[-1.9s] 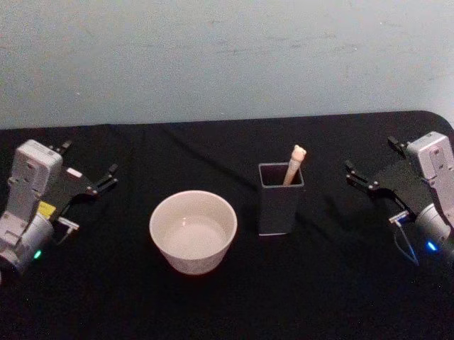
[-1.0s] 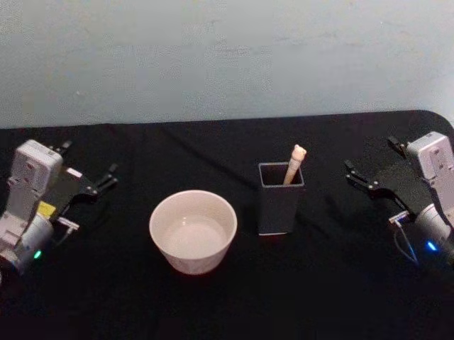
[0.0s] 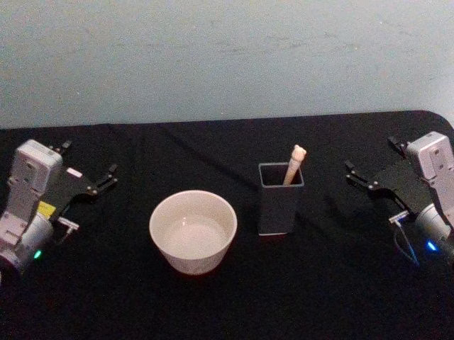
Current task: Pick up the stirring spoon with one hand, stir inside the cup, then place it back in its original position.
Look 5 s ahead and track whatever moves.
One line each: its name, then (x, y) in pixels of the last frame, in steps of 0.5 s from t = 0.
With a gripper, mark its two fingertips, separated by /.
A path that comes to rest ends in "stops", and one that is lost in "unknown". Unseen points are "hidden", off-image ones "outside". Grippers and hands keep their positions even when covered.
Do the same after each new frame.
metal spoon with cream bear handle: (286, 185) (286, 185) (286, 185) (286, 185) (286, 185) (286, 185) (286, 185) (285, 185) (283, 181) (284, 161) (275, 129)
robot's right gripper: (351, 164)/(391, 142) (345, 165)/(385, 141) (319, 174)/(353, 150) (292, 176)/(323, 153) (273, 167)/(303, 146) (272, 166)/(302, 147) (278, 162)/(296, 150) (285, 158)/(292, 154) (282, 154)/(289, 149) (283, 132)/(290, 124) (273, 101)/(281, 93)

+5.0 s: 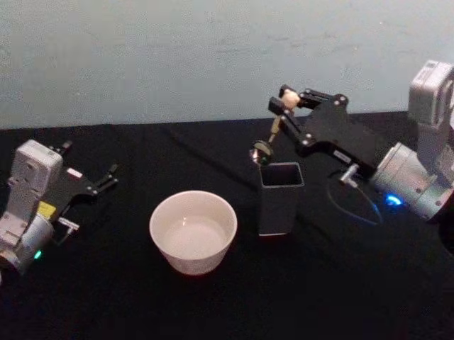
metal spoon with cream bear handle: (275, 129) (223, 159) (205, 183) (197, 200) (209, 203) (218, 214) (204, 223) (198, 213) (210, 208) (209, 220) (197, 223)
robot's right gripper: (273, 101)/(281, 93) (220, 132)/(227, 124) (195, 168)/(201, 159) (186, 179)/(191, 170) (193, 181)/(199, 172) (214, 192)/(220, 183) (194, 215)/(199, 204) (186, 192)/(192, 183) (201, 184)/(207, 175) (204, 198)/(210, 188) (183, 203)/(189, 193)

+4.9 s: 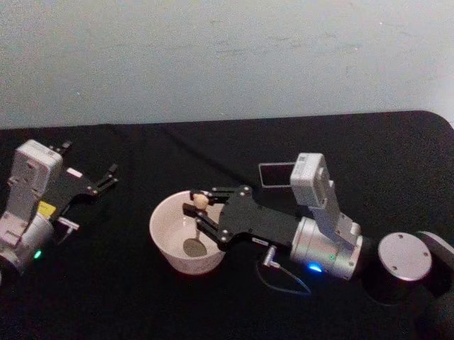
metal spoon with cream bear handle: (197, 227) (198, 208) (207, 199) (214, 217) (193, 220) (195, 205) (205, 199) (200, 208) (191, 219) (195, 205) (200, 200)
robot's right gripper: (187, 205)/(192, 196) (184, 184)/(190, 175) (198, 177)/(204, 168) (202, 195)/(208, 186) (180, 202)/(186, 193) (183, 178)/(189, 170) (193, 175)/(199, 166) (202, 191)/(208, 182) (178, 204)/(184, 195) (181, 179)/(187, 170) (189, 177)/(196, 169)

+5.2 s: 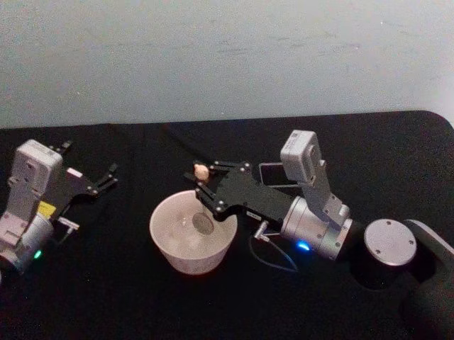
metal spoon with cream bear handle: (202, 200) (216, 168) (272, 125) (287, 132) (284, 148) (282, 162) (282, 171) (283, 177) (283, 180) (282, 183) (285, 183)
robot's right gripper: (190, 175)/(196, 167) (207, 141)/(214, 132) (265, 94)/(273, 85) (282, 99)/(290, 91) (275, 119)/(283, 112) (275, 132)/(282, 127) (276, 141)/(284, 136) (277, 148)/(285, 143) (277, 153)/(284, 148) (274, 153)/(286, 147) (266, 157)/(292, 142)

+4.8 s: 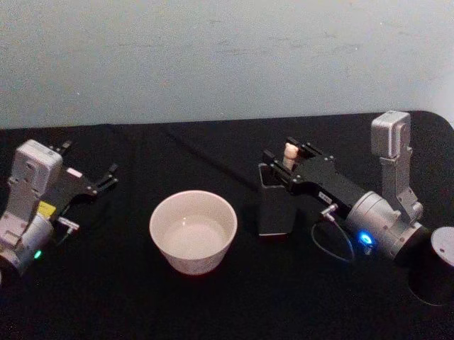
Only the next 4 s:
robot's right gripper: (269, 155)/(289, 143) (262, 160)/(297, 140) (283, 114)/(322, 96) (320, 139)/(361, 125) (312, 172)/(350, 157) stops

